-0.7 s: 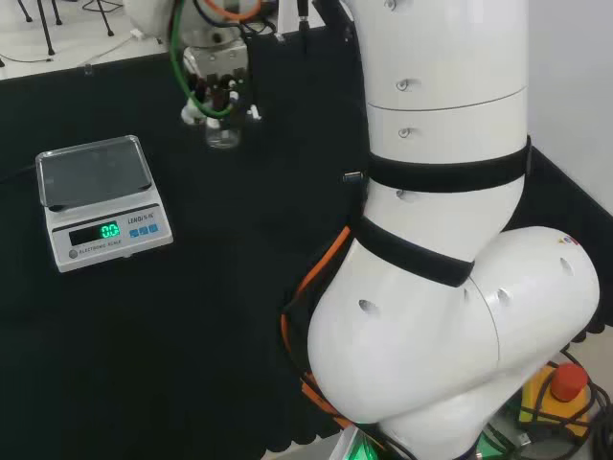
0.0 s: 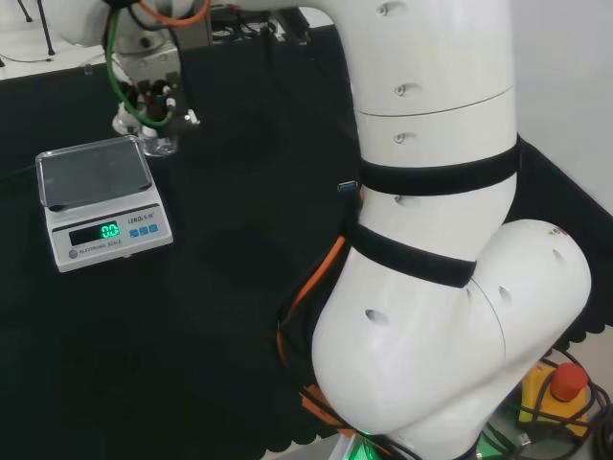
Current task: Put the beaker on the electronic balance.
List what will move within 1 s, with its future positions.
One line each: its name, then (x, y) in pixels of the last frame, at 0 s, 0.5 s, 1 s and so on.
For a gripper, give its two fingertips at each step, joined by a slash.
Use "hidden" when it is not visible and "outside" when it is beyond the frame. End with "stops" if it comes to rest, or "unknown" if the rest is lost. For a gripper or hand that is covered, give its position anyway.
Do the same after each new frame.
clear glass beaker: (158, 136) (112, 146) (91, 150)
robot gripper: (133, 129)/(179, 126) (87, 139)/(133, 135) (65, 144)/(112, 139)

